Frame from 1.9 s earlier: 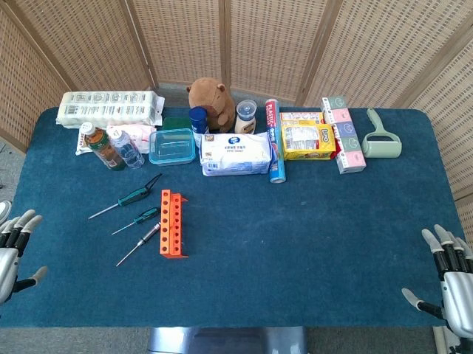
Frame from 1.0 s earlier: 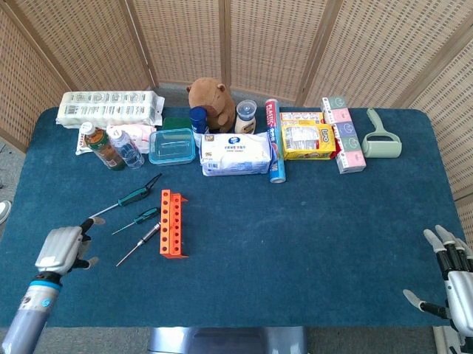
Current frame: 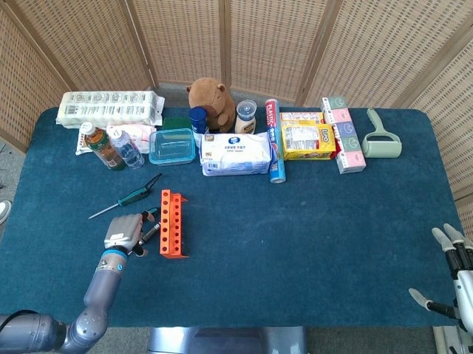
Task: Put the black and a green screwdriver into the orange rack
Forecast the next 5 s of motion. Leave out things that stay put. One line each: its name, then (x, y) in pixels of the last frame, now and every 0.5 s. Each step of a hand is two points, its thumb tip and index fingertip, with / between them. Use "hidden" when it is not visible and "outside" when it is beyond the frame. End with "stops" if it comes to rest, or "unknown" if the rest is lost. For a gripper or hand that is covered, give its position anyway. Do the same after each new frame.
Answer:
black screwdriver: (143, 240) (143, 240) (143, 240) (143, 240) (142, 241) (135, 246) stops
left robot hand: (146, 253)/(153, 220) (153, 251)/(160, 219) (152, 251)/(160, 220) (153, 252)/(160, 222) (150, 255)/(159, 225) (142, 261)/(152, 230) (128, 263)/(140, 229) (127, 257)/(135, 227) (128, 262)/(137, 233) (138, 267)/(148, 239) (142, 265)/(153, 239)

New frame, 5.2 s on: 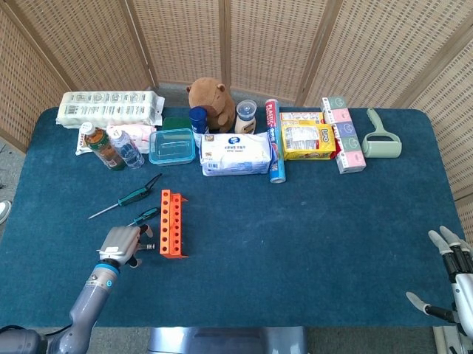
black screwdriver: (132, 248) (132, 248) (132, 248) (132, 248) (135, 244) (131, 242) (133, 251) (129, 259) (128, 263) (134, 260) (137, 256)
left robot hand: (140, 261)/(151, 236) (147, 255)/(154, 237) (146, 254)/(152, 240) (146, 254)/(151, 244) (143, 253)/(148, 244) (130, 251)/(136, 241) (124, 260)/(129, 252) (118, 270)/(122, 262) (117, 274)/(122, 266) (124, 269)/(129, 261) (128, 265)/(133, 257)
right robot hand: (407, 293)/(429, 232) (409, 293)/(432, 232) (409, 294)/(432, 232) (409, 294)/(431, 232) (408, 294)/(430, 232) (405, 295)/(427, 233) (403, 296)/(423, 234) stops

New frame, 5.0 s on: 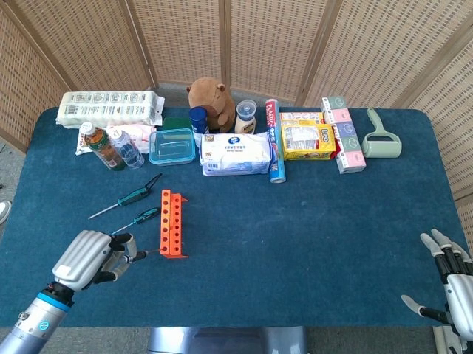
black screwdriver: (137, 256) (140, 254) (148, 250) (154, 246) (160, 246) (163, 245) stops
left robot hand: (128, 265)/(133, 257) (132, 263)/(137, 255) (139, 257)/(144, 249) (146, 250)/(151, 242) (152, 249)/(158, 239) (153, 245)/(162, 232) (154, 243)/(168, 222) (160, 246)/(175, 215) (174, 243)/(189, 211) (178, 240)/(192, 207) (169, 241)/(183, 208)

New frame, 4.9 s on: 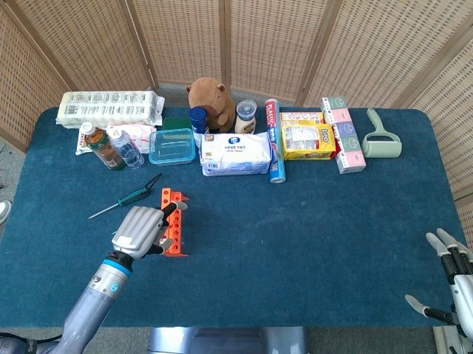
left robot hand: (171, 241)/(186, 208) (160, 238)/(173, 205) (161, 237)/(176, 204) (172, 246)/(189, 215) (166, 243)/(180, 213) (167, 239)/(182, 207) (175, 239)/(191, 207) (163, 243)/(178, 210) (156, 241)/(170, 208) (149, 237)/(161, 204) (122, 221)/(131, 187)

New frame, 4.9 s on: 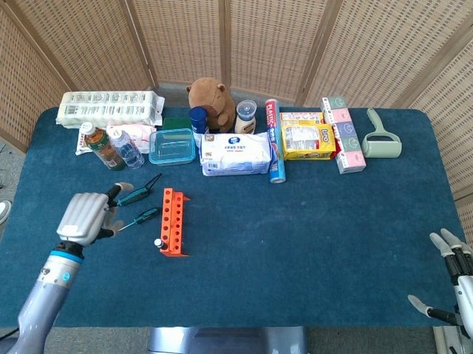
large green screwdriver: (126, 201) (126, 201) (126, 201) (126, 201) (126, 201) (126, 201) (126, 201) (127, 202) (130, 200) (132, 192) (126, 187)
left robot hand: (122, 223)/(132, 189) (122, 213)/(127, 179) (123, 205)/(121, 173) (134, 208)/(132, 178) (138, 208)/(137, 182) (139, 206)/(138, 184) (139, 204)/(140, 188) (140, 204)/(141, 191) (141, 201)/(142, 189) (141, 196)/(143, 183) (132, 190)/(136, 175)
right robot hand: (409, 296)/(431, 235) (410, 295)/(432, 233) (412, 292)/(435, 231) (414, 292)/(438, 230) (415, 292)/(439, 230) (417, 292)/(441, 230) (418, 294)/(442, 231) (418, 294)/(442, 231) (417, 294)/(441, 232) stops

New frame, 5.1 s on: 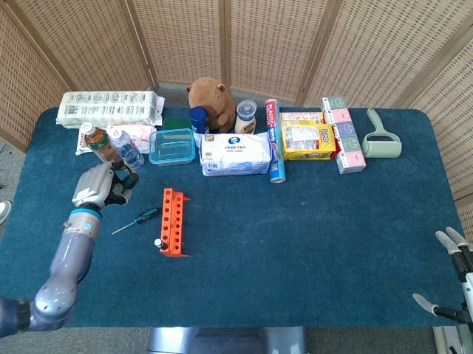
large green screwdriver: (124, 186) (133, 193) (140, 212) (137, 223) (142, 224) (145, 221) (147, 220) (149, 220) (149, 220) (149, 225) (146, 225)
left robot hand: (130, 189)/(134, 173) (136, 198)/(143, 183) (138, 217)/(147, 200) (134, 231)/(142, 214) (140, 231)/(148, 215) (142, 229)/(150, 213) (144, 228)/(153, 212) (146, 228)/(155, 211) (146, 228)/(154, 212) (146, 232)/(154, 217) (143, 234)/(150, 217)

